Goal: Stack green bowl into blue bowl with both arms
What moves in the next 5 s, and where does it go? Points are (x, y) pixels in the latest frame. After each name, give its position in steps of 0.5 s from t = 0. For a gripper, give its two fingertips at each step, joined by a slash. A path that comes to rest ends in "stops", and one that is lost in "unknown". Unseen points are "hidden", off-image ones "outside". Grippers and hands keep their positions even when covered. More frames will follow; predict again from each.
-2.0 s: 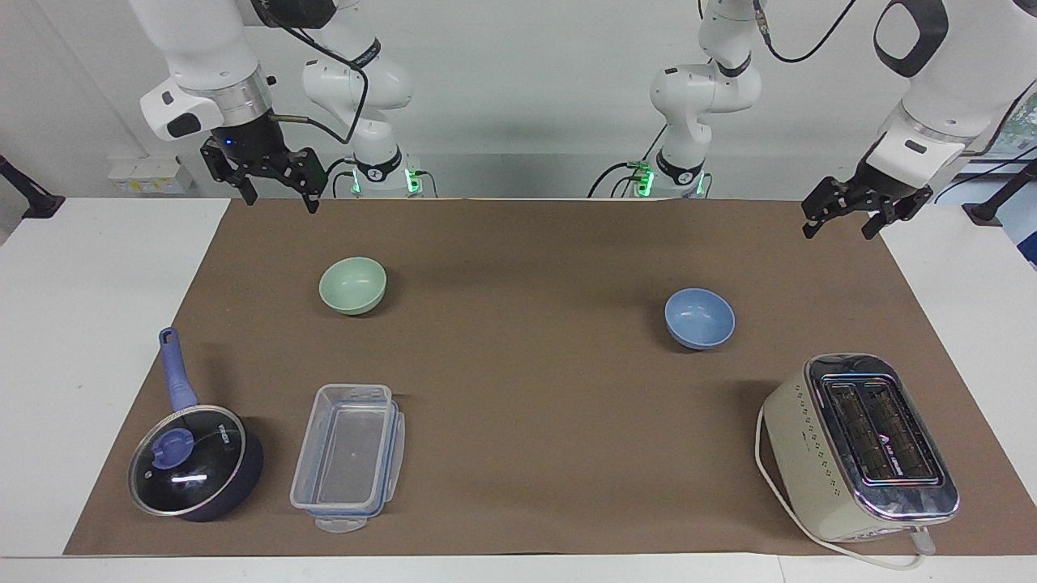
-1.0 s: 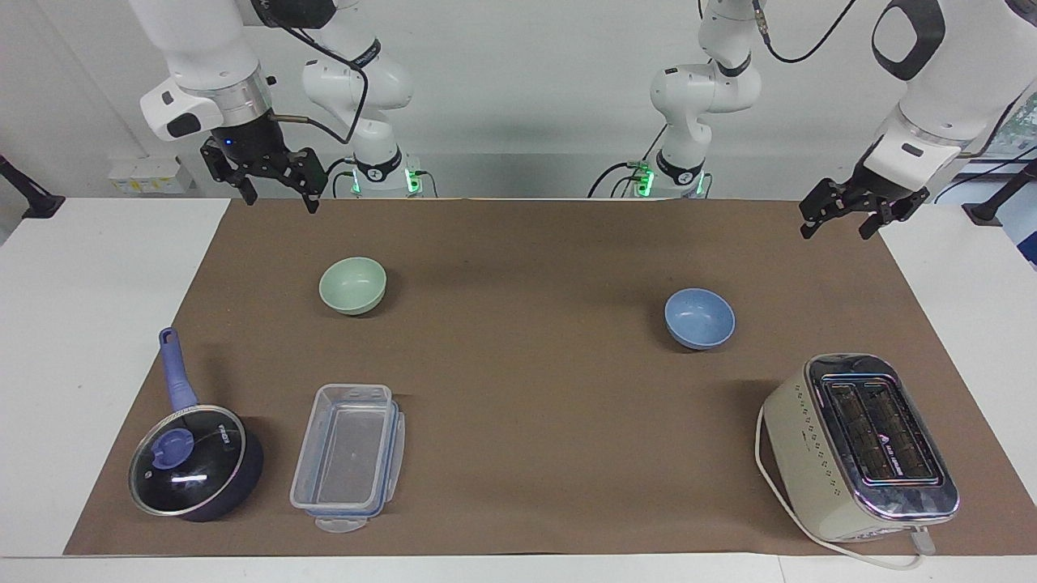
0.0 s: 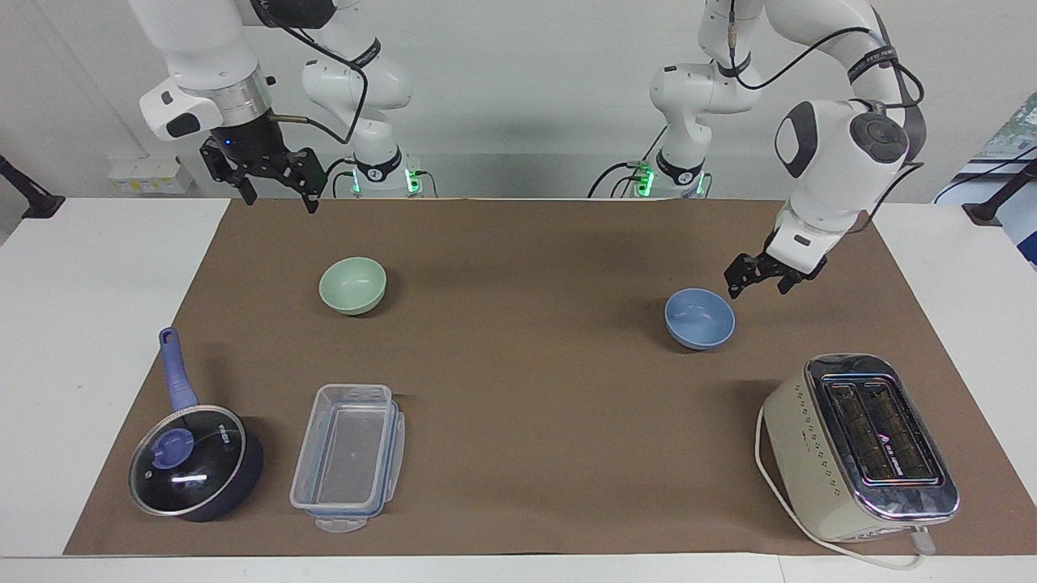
blue bowl: (700, 319) (700, 319) (700, 319) (702, 318) (702, 310) (657, 295) (593, 278) (561, 283) stops
robot's left gripper: (729, 298)/(774, 292) (712, 315)/(753, 308) (706, 322)/(741, 316) (723, 321)/(726, 321) (737, 310)/(739, 309) (694, 302)/(697, 302) (621, 285)/(624, 285) (582, 286)/(591, 287) (590, 295)/(631, 296) (683, 301)/(728, 303) (772, 286)/(824, 288)

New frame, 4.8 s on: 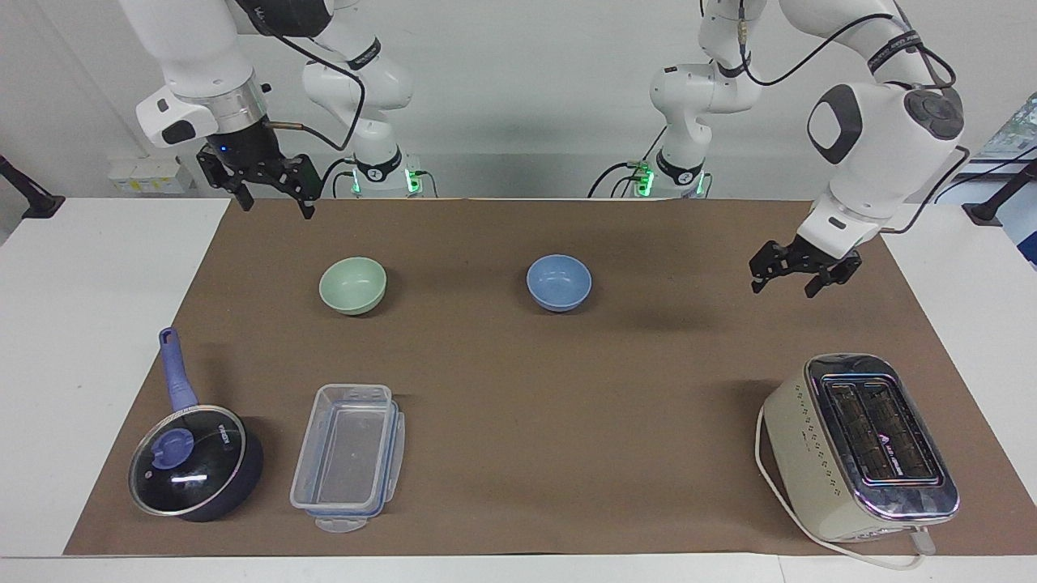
green bowl: (352, 287) (352, 287) (352, 287) (352, 287) (352, 287) (352, 287) (352, 287) (376, 276) (439, 259) (499, 247) (541, 252)
robot's left gripper: (750, 290)/(800, 292) (799, 262)/(854, 262) (814, 246)/(868, 241) stops
robot's right gripper: (252, 208)/(308, 215) (253, 240)/(306, 245) (274, 265)/(320, 269) (291, 281)/(334, 284) (301, 283)/(342, 282) (303, 283)/(341, 282) (321, 286)/(327, 286) (341, 281)/(342, 281) (411, 260)/(413, 260) (466, 248)/(468, 248) (518, 255)/(519, 254)

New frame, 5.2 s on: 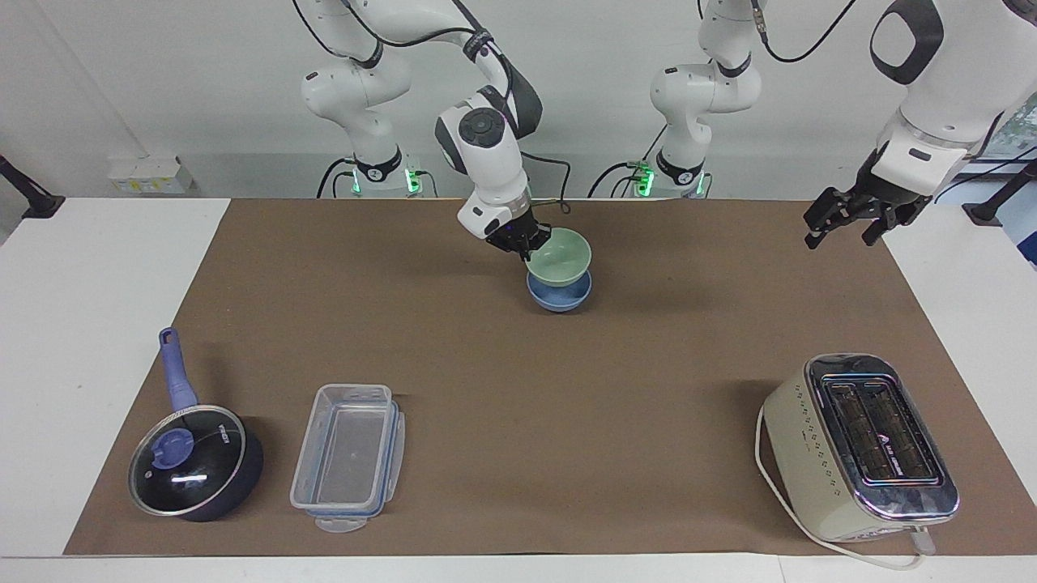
robot's right gripper: (524, 259)/(526, 259) (523, 267)/(525, 267) (526, 272)/(527, 272) (527, 272)/(528, 272) (524, 274)/(532, 273) (513, 270)/(545, 268) (428, 257)/(474, 257) (308, 235)/(360, 240) (252, 198)/(309, 207) stops

